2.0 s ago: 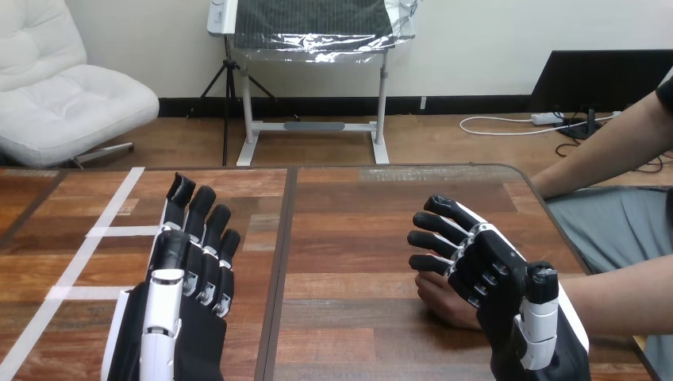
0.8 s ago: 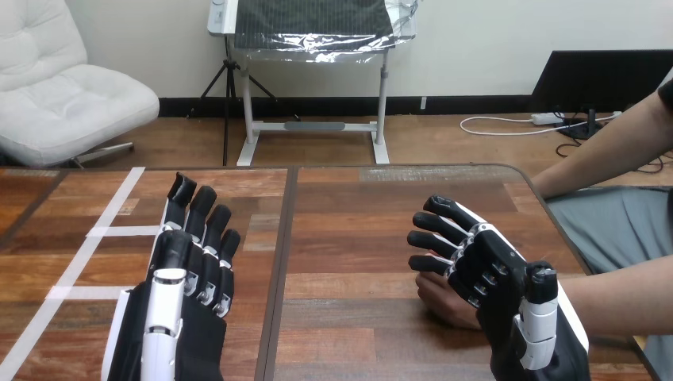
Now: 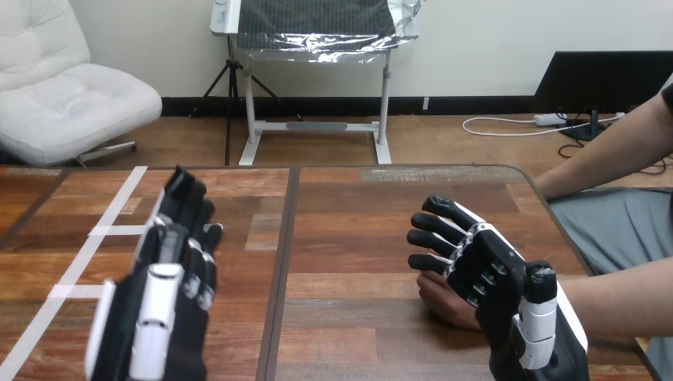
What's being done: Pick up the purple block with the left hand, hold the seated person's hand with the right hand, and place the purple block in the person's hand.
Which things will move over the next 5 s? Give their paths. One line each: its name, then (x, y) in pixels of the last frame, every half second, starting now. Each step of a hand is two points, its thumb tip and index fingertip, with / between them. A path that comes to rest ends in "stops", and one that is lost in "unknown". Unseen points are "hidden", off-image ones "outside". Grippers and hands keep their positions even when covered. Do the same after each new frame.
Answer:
left robot hand: (171, 229)/(181, 170) (156, 187)/(158, 107) (156, 150)/(150, 62) (176, 162)/(162, 79) (207, 178)/(179, 93) (253, 208)/(223, 112) (252, 234)/(232, 137) (246, 251)/(231, 159) (240, 268)/(231, 182) (234, 285)/(225, 205) (227, 299)/(215, 223)
right robot hand: (539, 266)/(426, 203) (538, 265)/(425, 203) (539, 258)/(423, 196) (540, 256)/(423, 193) (541, 254)/(422, 191) (544, 249)/(421, 185) (546, 248)/(421, 184) stops

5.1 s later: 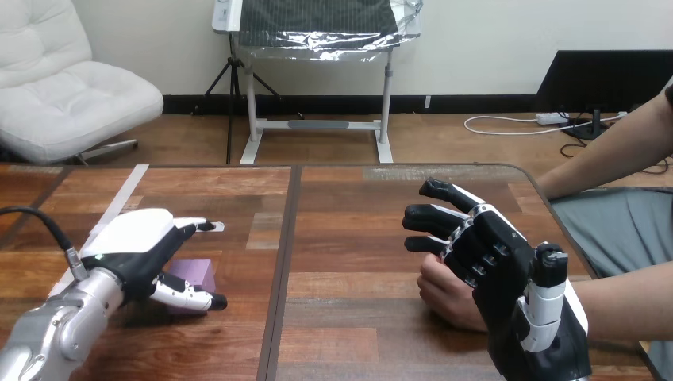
left robot hand: (225, 302)/(213, 226) (222, 311)/(211, 234) (215, 317)/(206, 241) (210, 323)/(205, 249) (209, 323)/(209, 252) (206, 320)/(209, 256) (202, 316)/(207, 259) (201, 313)/(199, 260) (200, 312)/(195, 260) (205, 311)/(197, 260) (214, 310)/(206, 257)
right robot hand: (551, 248)/(422, 188) (552, 248)/(422, 188) (553, 248)/(423, 188) (553, 248)/(422, 188) (553, 248)/(422, 188) (553, 248)/(423, 188) (553, 248)/(425, 188) (552, 248)/(426, 189) (551, 249)/(427, 189) (541, 249)/(436, 185) (517, 248)/(458, 176)

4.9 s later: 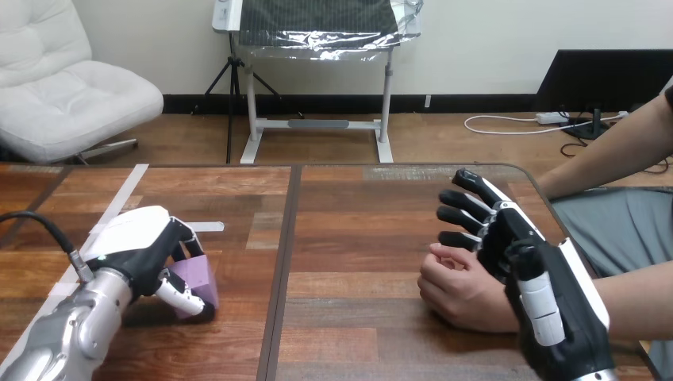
purple block: (193, 286) (206, 280) (215, 270) (217, 253) (217, 236) (222, 241) (227, 252) (225, 252) (224, 253) stops
left robot hand: (211, 310)/(203, 259) (226, 307)/(217, 251) (236, 300)/(226, 239) (241, 284)/(229, 221) (243, 269)/(229, 203) (249, 277)/(235, 208) (254, 287)/(240, 218) (252, 286)/(238, 218) (251, 289)/(237, 220) (251, 292)/(236, 222) (250, 294)/(236, 224)
right robot hand: (519, 247)/(455, 176) (507, 249)/(468, 178) (511, 244)/(491, 169) (522, 238)/(515, 157) (527, 246)/(534, 151) (530, 268)/(543, 162) (538, 295)/(548, 180) (548, 321)/(550, 198) (553, 336)/(544, 213) (556, 347)/(537, 229) (560, 354)/(530, 240)

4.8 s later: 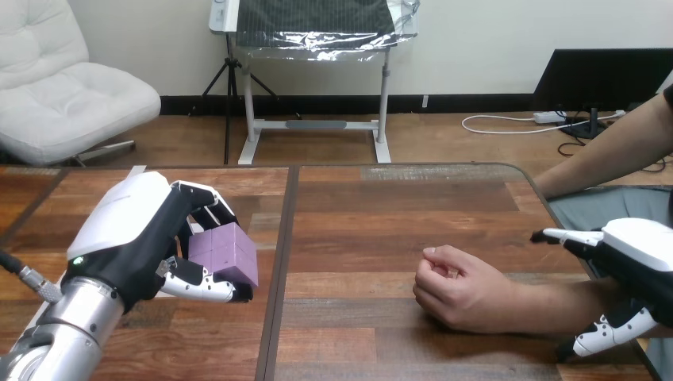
purple block: (223, 257) (223, 258) (221, 256) (220, 254) (219, 253) (218, 253) (218, 253) (216, 249) (214, 244) stops
left robot hand: (250, 294)/(236, 223) (250, 295)/(236, 224) (249, 293)/(234, 222) (248, 290)/(233, 220) (247, 290)/(233, 220) (246, 290)/(232, 219) (245, 289)/(231, 219) (244, 286)/(229, 215) (244, 282)/(229, 211) stops
right robot hand: (558, 354)/(532, 238) (563, 355)/(527, 244) (563, 353)/(522, 246) (557, 350)/(514, 249) (554, 349)/(510, 251) (550, 347)/(506, 252) (547, 348)/(503, 257) (542, 346)/(505, 264) (542, 343)/(511, 269) (543, 340)/(516, 266) (543, 337)/(520, 264)
person's hand: (424, 252)/(441, 272) (422, 253)/(439, 273) (420, 253)/(437, 273) (419, 254)/(436, 274) (418, 254)/(436, 274) (417, 255)/(435, 275) (416, 255)/(434, 275) (415, 251)/(433, 269) (414, 246)/(431, 262) (414, 242)/(430, 256) (414, 238)/(429, 252)

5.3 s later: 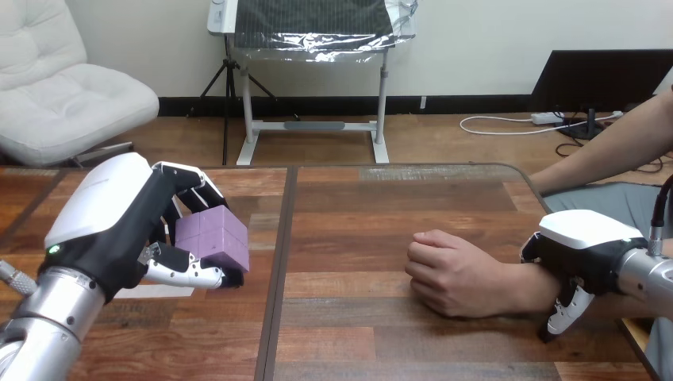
purple block: (211, 241) (212, 241) (212, 241) (213, 243) (214, 243) (215, 243) (219, 246) (224, 252) (238, 264) (259, 261) (283, 248)
left robot hand: (241, 279)/(226, 207) (242, 279)/(227, 207) (243, 280)/(228, 207) (243, 281)/(228, 209) (244, 281)/(229, 209) (245, 281)/(230, 209) (248, 284)/(233, 213) (253, 290)/(237, 220) (265, 299)/(249, 232) (286, 292)/(266, 228) (309, 278)/(287, 217)
right robot hand: (542, 336)/(522, 264) (539, 334)/(521, 261) (530, 329)/(516, 257) (518, 323)/(506, 253) (504, 322)/(493, 251) (489, 321)/(479, 251) (487, 325)/(476, 252) (486, 326)/(474, 253) (482, 322)/(471, 251) (471, 316)/(461, 243) (455, 306)/(447, 232)
person's hand: (414, 237)/(428, 251) (413, 233)/(422, 247) (408, 228)/(389, 239) (398, 222)/(366, 231) (383, 223)/(350, 236) (367, 228)/(336, 246) (365, 229)/(330, 259) (365, 229)/(324, 272) (364, 226)/(319, 281) (349, 224)/(305, 299) (328, 215)/(291, 299)

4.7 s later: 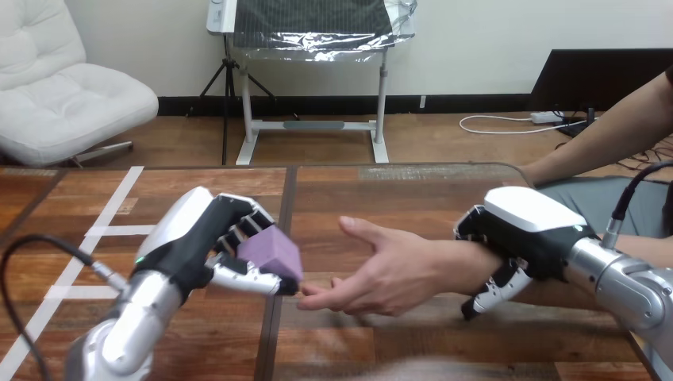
purple block: (270, 257) (293, 240) (311, 229) (318, 224) (324, 220) (329, 220) (335, 219) (336, 211) (339, 214) (341, 216) (344, 218)
left robot hand: (297, 287)/(276, 224) (320, 270)/(298, 211) (334, 254)/(316, 199) (340, 246)/(324, 194) (346, 240)/(331, 189) (352, 242)/(337, 190) (360, 241)/(344, 189) (367, 229)/(338, 180) (356, 200)/(336, 178) (337, 196)/(321, 173) (318, 192)/(306, 169)
right robot hand: (465, 313)/(455, 239) (447, 300)/(441, 226) (439, 292)/(433, 219) (441, 290)/(437, 217) (445, 289)/(441, 216) (448, 290)/(445, 217) (447, 294)/(445, 220) (429, 290)/(433, 216) (425, 289)/(431, 217) (433, 264)/(429, 198) (441, 239)/(427, 180)
person's hand: (340, 220)/(298, 304) (319, 211)/(285, 295) (302, 203)/(289, 265) (309, 197)/(296, 256) (317, 191)/(302, 248) (322, 190)/(307, 249) (329, 187)/(311, 248) (338, 176)/(318, 245) (340, 178)/(316, 232) (343, 181)/(318, 233) (347, 185)/(320, 235)

